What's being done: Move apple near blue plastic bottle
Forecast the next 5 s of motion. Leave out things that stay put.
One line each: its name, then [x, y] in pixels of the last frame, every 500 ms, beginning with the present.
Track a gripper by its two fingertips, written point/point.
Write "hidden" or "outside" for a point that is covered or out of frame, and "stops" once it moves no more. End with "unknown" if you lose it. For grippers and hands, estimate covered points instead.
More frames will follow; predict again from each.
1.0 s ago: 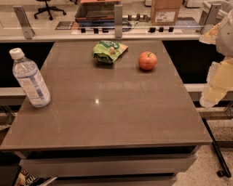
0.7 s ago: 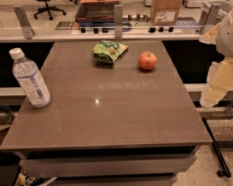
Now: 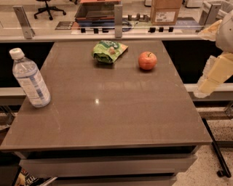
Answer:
robot gripper: [198, 95]/[199, 35] [185, 84]/[194, 32] [168, 76]/[185, 32] [158, 73]/[179, 37] [152, 71]/[172, 42] [147, 71]/[166, 46] [143, 73]/[160, 49] [141, 72]/[156, 51] [141, 68]/[150, 55] stops

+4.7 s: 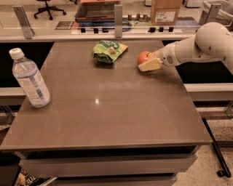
red apple: [146, 61] [146, 60] [144, 62] [140, 66] [137, 69] [120, 76] [102, 82] [88, 88] [78, 94] stops
robot gripper: [140, 68]/[149, 55] [140, 68]/[148, 55] [137, 71]/[145, 57] [134, 75]/[142, 59] [131, 79]/[138, 62] [115, 87]/[122, 68] [96, 94]/[103, 74] [82, 100]/[90, 79] [73, 108]/[80, 86] stops

